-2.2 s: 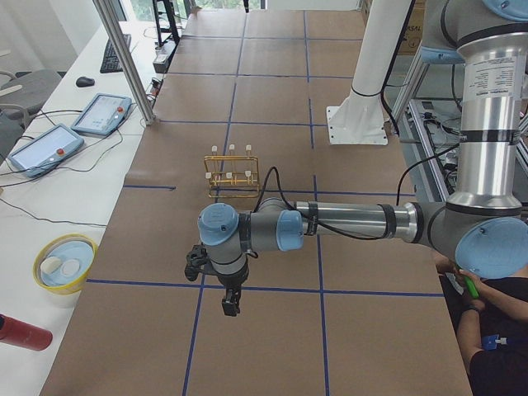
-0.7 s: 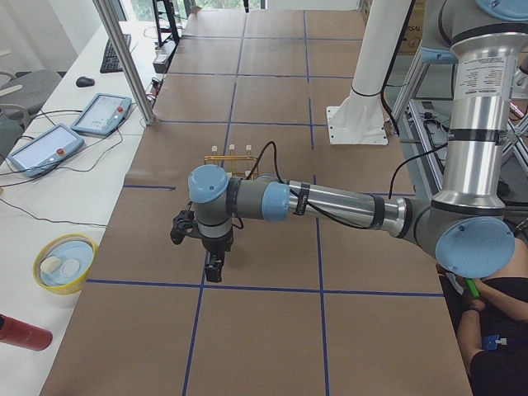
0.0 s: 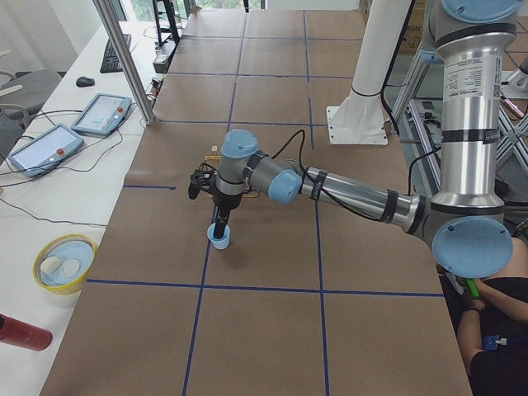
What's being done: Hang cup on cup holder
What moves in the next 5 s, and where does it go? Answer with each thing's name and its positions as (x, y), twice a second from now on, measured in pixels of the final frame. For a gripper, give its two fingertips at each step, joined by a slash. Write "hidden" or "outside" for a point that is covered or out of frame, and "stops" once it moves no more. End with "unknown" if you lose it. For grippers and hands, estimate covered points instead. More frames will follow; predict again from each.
robot's left gripper: (218, 238)/(223, 215) (230, 235)/(231, 214) (238, 230)/(233, 209) (234, 239)/(227, 219) (231, 239)/(223, 219) (226, 242)/(218, 223) (225, 244)/(217, 224) (223, 246)/(216, 227) (221, 249)/(214, 230) (221, 250)/(214, 232) (219, 251)/(212, 236)

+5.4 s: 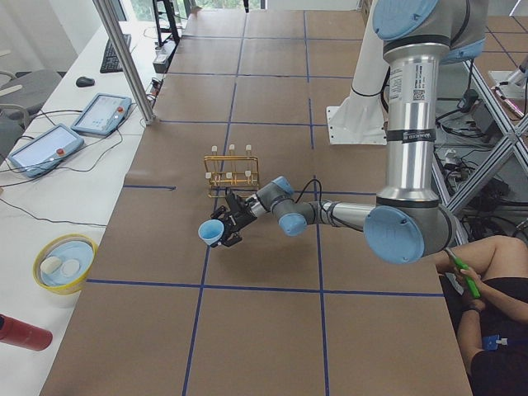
light blue cup: (212, 233) (216, 213) (220, 193) (225, 179) (232, 170) (238, 161) (245, 157) (251, 158) (257, 158) (257, 160) (251, 159)
robot's left gripper: (211, 246)/(205, 232) (210, 230)/(205, 211) (216, 203)/(211, 183) (224, 178)/(217, 161) (233, 164)/(224, 154) (239, 155)/(230, 152) (247, 154)/(238, 157) (255, 151)/(250, 160) (253, 151)/(250, 163) (253, 153)/(250, 165) (248, 152)/(245, 164)

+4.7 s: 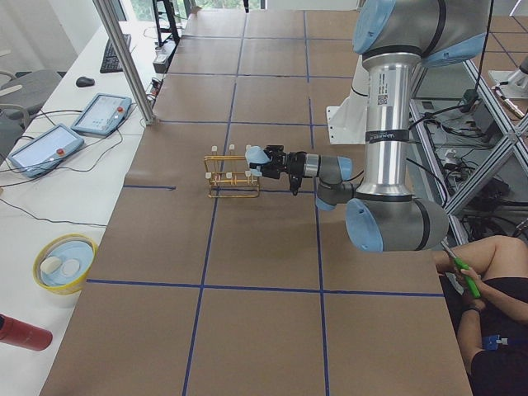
light blue cup: (257, 160) (248, 159) (239, 158) (240, 159) (240, 159) (240, 160) (241, 161) (241, 163) (242, 165) (245, 170) (247, 176)
robot's left gripper: (252, 153)/(249, 165) (243, 150)/(240, 162) (235, 150)/(231, 161) (234, 152)/(231, 163) (236, 152)/(232, 162) (237, 153)/(233, 164) (238, 153)/(233, 164) (239, 156)/(234, 166) (240, 155)/(234, 167) (241, 154)/(234, 168) (242, 151)/(234, 163)

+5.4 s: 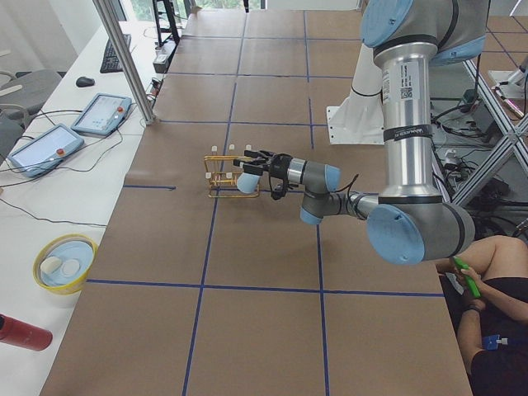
robot's left gripper: (244, 153)/(234, 161) (235, 165)/(222, 161) (222, 197)/(208, 178) (214, 229)/(204, 202) (213, 257)/(208, 228) (211, 288)/(212, 258) (221, 296)/(227, 268) (239, 288)/(247, 259) (245, 288)/(252, 258) stops

